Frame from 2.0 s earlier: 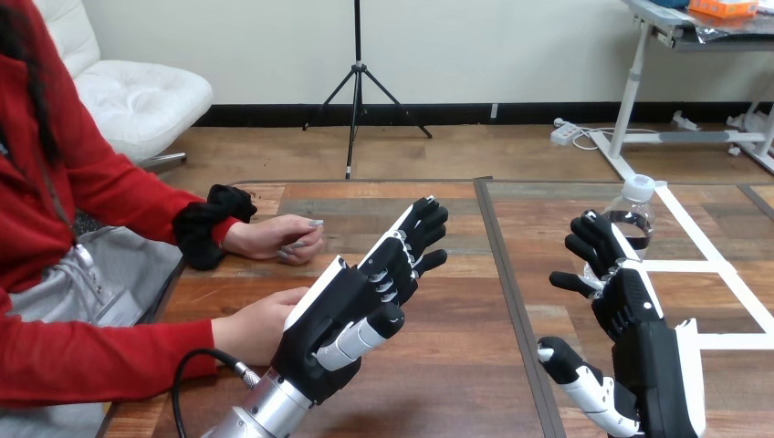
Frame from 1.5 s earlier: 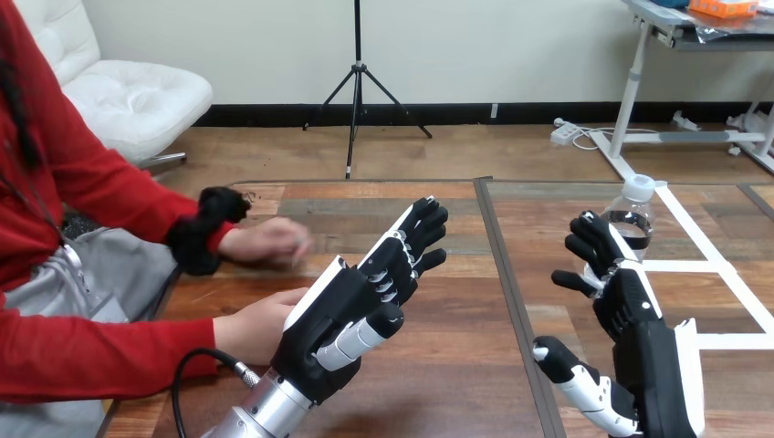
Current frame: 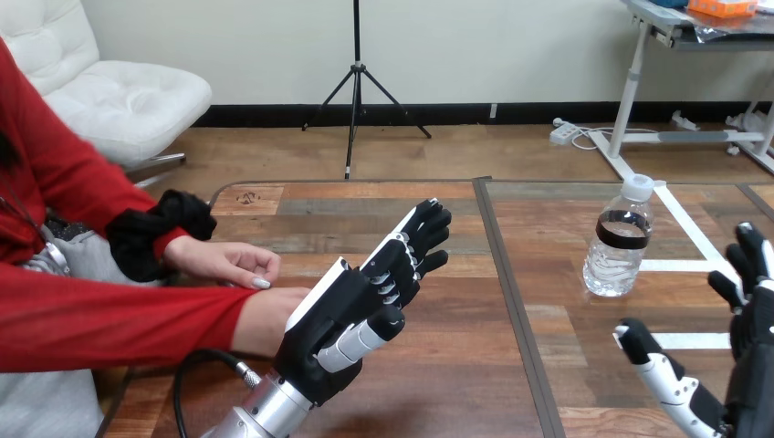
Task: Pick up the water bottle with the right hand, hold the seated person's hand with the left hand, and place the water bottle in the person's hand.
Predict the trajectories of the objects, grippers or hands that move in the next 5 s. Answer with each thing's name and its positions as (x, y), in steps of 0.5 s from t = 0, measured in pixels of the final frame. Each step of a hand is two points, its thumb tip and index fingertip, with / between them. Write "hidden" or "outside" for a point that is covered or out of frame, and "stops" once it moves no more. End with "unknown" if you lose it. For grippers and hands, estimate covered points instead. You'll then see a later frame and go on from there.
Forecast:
right robot hand: (623, 329)/(744, 225) (634, 307)/(750, 222) (645, 284)/(757, 219) (656, 261)/(763, 217) (643, 248)/(756, 210) (626, 238)/(741, 206) (617, 244)/(723, 214) (606, 256)/(706, 231) (600, 260)/(699, 235) (594, 264)/(692, 240) (588, 268)/(684, 244)
human hand (black scrunchie on wrist) on the right: (267, 284)/(276, 272) (287, 261)/(291, 260) (306, 238)/(306, 248) (325, 214)/(321, 236) (330, 219)/(324, 238) (333, 219)/(327, 238) (334, 224)/(328, 241) stops
human hand (wearing ring) on the left: (322, 293)/(343, 315) (286, 240)/(308, 260) (251, 188)/(272, 206) (215, 136)/(236, 151) (63, 51)/(80, 54) (2, 12)/(12, 7) (35, 75)/(51, 74) (8, 36)/(17, 35) (6, 36)/(13, 31) stops

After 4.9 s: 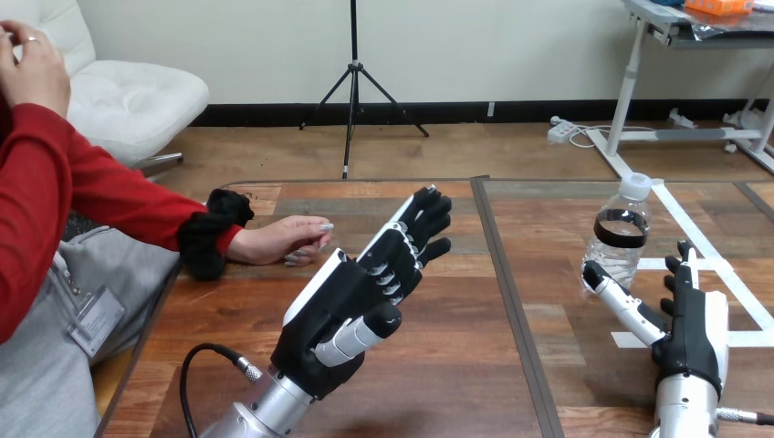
clear water bottle with black band: (620, 237) (620, 237) (620, 237) (620, 237) (620, 237) (620, 237) (620, 237) (613, 235) (608, 232) stops
left robot hand: (394, 315)/(432, 188) (394, 315)/(432, 180) (390, 315)/(429, 174) (388, 315)/(427, 169) (386, 322)/(425, 171) (383, 329)/(422, 175) (381, 333)/(421, 177) (380, 342)/(420, 181) (371, 350)/(412, 187) (358, 360)/(400, 191) (342, 367)/(386, 192)
right robot hand: (589, 267)/(686, 243) (586, 268)/(680, 245) (587, 265)/(680, 242) (585, 262)/(678, 238) (579, 260)/(671, 237) (574, 258)/(666, 234) (568, 254)/(660, 229) (562, 249)/(652, 221) (554, 247)/(644, 216) stops
human hand (black scrunchie on wrist) on the right: (333, 226)/(325, 243) (332, 224)/(325, 241) (332, 225)/(325, 242) (331, 224)/(324, 242) (331, 224)/(325, 242) (331, 225)/(325, 242) (331, 226)/(325, 242) (330, 225)/(324, 242) (328, 225)/(322, 242) (321, 232)/(319, 247) (279, 261)/(298, 267)
human hand (wearing ring) on the left: (2, 36)/(5, 24) (18, 59)/(29, 60) (9, 42)/(15, 37) (10, 47)/(22, 50) (11, 46)/(22, 47) (1, 31)/(7, 24) (1, 31)/(7, 22) (19, 54)/(29, 48) (121, 147)/(144, 142) (271, 238)/(300, 257) (293, 264)/(325, 283)

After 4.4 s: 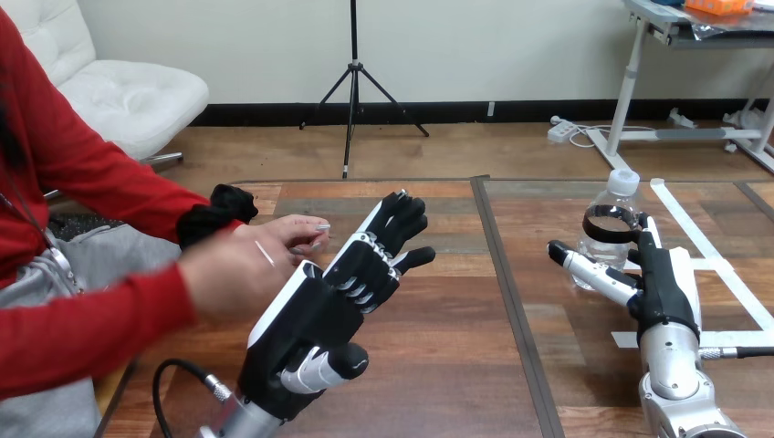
clear water bottle with black band: (608, 232) (604, 232) (599, 231) (597, 231) (588, 232) (573, 234) (563, 235) stops
left robot hand: (362, 358)/(403, 191) (345, 365)/(389, 192) (329, 372)/(375, 193) (316, 377)/(364, 195) (302, 377)/(352, 196) (295, 376)/(345, 197) (294, 375)/(344, 198) (295, 373)/(345, 197) (296, 371)/(346, 196) (299, 369)/(348, 193) (302, 366)/(350, 191)
right robot hand: (553, 247)/(643, 217) (551, 246)/(640, 214) (550, 245)/(637, 211) (548, 248)/(634, 210) (552, 256)/(622, 219) (553, 258)/(604, 230) (553, 257)/(595, 237) (557, 255)/(597, 238) (561, 253)/(599, 238) (548, 252)/(597, 234) (535, 252)/(596, 229)
human hand (black scrunchie on wrist) on the right: (329, 226)/(323, 243) (288, 256)/(302, 263) (246, 285)/(281, 283) (233, 293)/(266, 289) (245, 281)/(278, 278) (252, 273)/(289, 267) (259, 267)/(295, 258) (276, 254)/(309, 243) (294, 241)/(322, 227) stops
human hand (wearing ring) on the left: (266, 232)/(295, 252) (288, 259)/(320, 277) (310, 285)/(345, 303) (319, 295)/(354, 313) (313, 295)/(342, 309) (307, 294)/(331, 305) (304, 294)/(326, 303) stops

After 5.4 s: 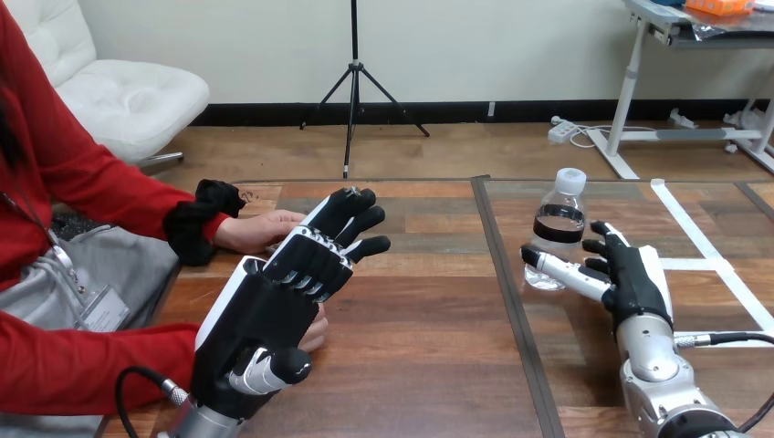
clear water bottle with black band: (556, 231) (556, 231) (556, 231) (556, 231) (556, 231) (556, 231) (556, 231) (554, 230) (550, 229) (543, 228) (536, 227)
left robot hand: (305, 364)/(352, 189) (304, 363)/(352, 189) (302, 364)/(352, 189) (301, 366)/(352, 190) (300, 369)/(352, 190) (301, 374)/(351, 193) (301, 379)/(351, 195) (296, 383)/(345, 202) (291, 387)/(338, 207) (283, 383)/(327, 209) (269, 380)/(313, 209)
right robot hand: (525, 252)/(595, 225) (526, 246)/(600, 220) (524, 246)/(600, 219) (522, 248)/(598, 220) (520, 249)/(596, 220) (517, 248)/(594, 218) (515, 247)/(593, 215) (508, 238)/(586, 205) (500, 231)/(578, 195) (491, 229)/(571, 189) (489, 224)/(566, 183)

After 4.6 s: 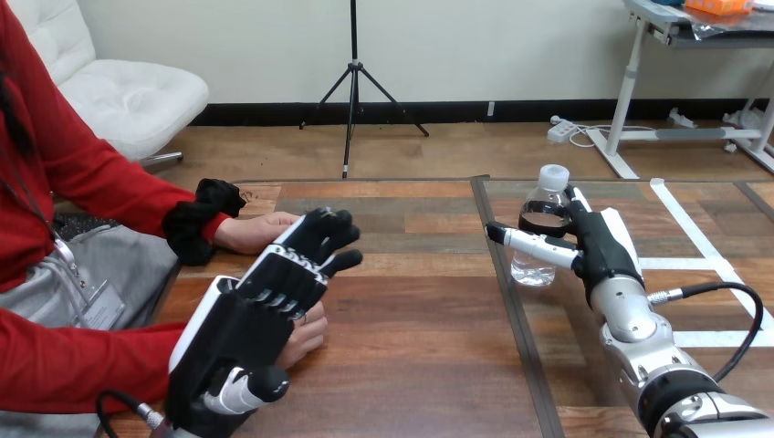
clear water bottle with black band: (542, 227) (535, 226) (528, 232) (524, 242) (523, 273) (525, 310) (527, 320) (529, 319) (528, 320) (528, 322) (541, 326)
left robot hand: (281, 382)/(324, 209) (266, 380)/(310, 209) (260, 382)/(305, 212) (253, 385)/(296, 215) (246, 391)/(289, 217) (244, 392)/(289, 220) (244, 386)/(289, 220) (248, 387)/(293, 219) (250, 386)/(299, 218) (254, 386)/(301, 217) (261, 383)/(307, 212)
right robot hand: (490, 229)/(570, 188) (489, 223)/(565, 182) (486, 218)/(558, 178) (487, 218)/(547, 180) (478, 229)/(518, 198) (469, 235)/(501, 211) (468, 235)/(498, 213) (470, 235)/(499, 213) (468, 241)/(498, 214) (466, 259)/(501, 218) (473, 272)/(518, 225)

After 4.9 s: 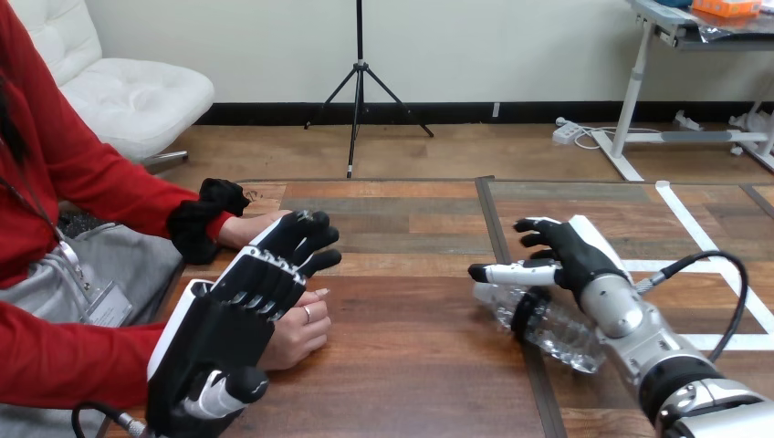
left robot hand: (260, 384)/(305, 213) (267, 379)/(315, 208) (274, 377)/(324, 204) (278, 376)/(329, 201) (282, 375)/(332, 197) (288, 371)/(337, 194) (298, 363)/(343, 188) (306, 355)/(350, 180) (314, 351)/(358, 172) (319, 349)/(368, 171) (321, 348)/(371, 171)
right robot hand: (472, 271)/(516, 225) (477, 276)/(526, 224) (481, 280)/(532, 224) (488, 282)/(539, 223) (493, 278)/(545, 219) (499, 270)/(552, 215) (507, 266)/(561, 213) (504, 279)/(561, 221) (498, 307)/(554, 248) (499, 306)/(555, 244) (498, 297)/(556, 238)

